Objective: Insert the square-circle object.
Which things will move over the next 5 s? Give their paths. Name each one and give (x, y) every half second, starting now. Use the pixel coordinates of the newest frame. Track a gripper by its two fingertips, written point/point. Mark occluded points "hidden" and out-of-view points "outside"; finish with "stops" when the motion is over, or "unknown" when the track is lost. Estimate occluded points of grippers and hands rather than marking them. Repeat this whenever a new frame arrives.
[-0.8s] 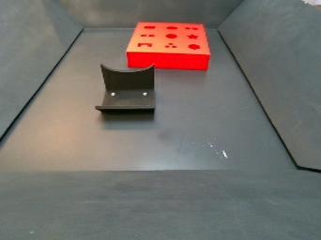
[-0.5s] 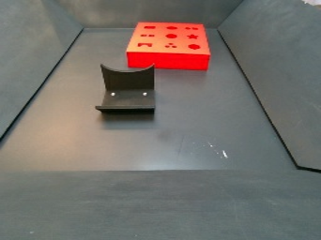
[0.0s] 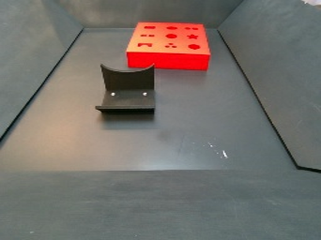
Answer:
blue square-circle peg: hidden hidden hidden (177, 2) (181, 3) (188, 4) (194, 6) (194, 8) (194, 10) (195, 12) (195, 17)
robot gripper: outside outside outside outside outside outside (193, 2)/(193, 0) (193, 4)/(193, 2) (194, 6)/(193, 4) (194, 9)/(194, 7) (194, 14)/(194, 12)

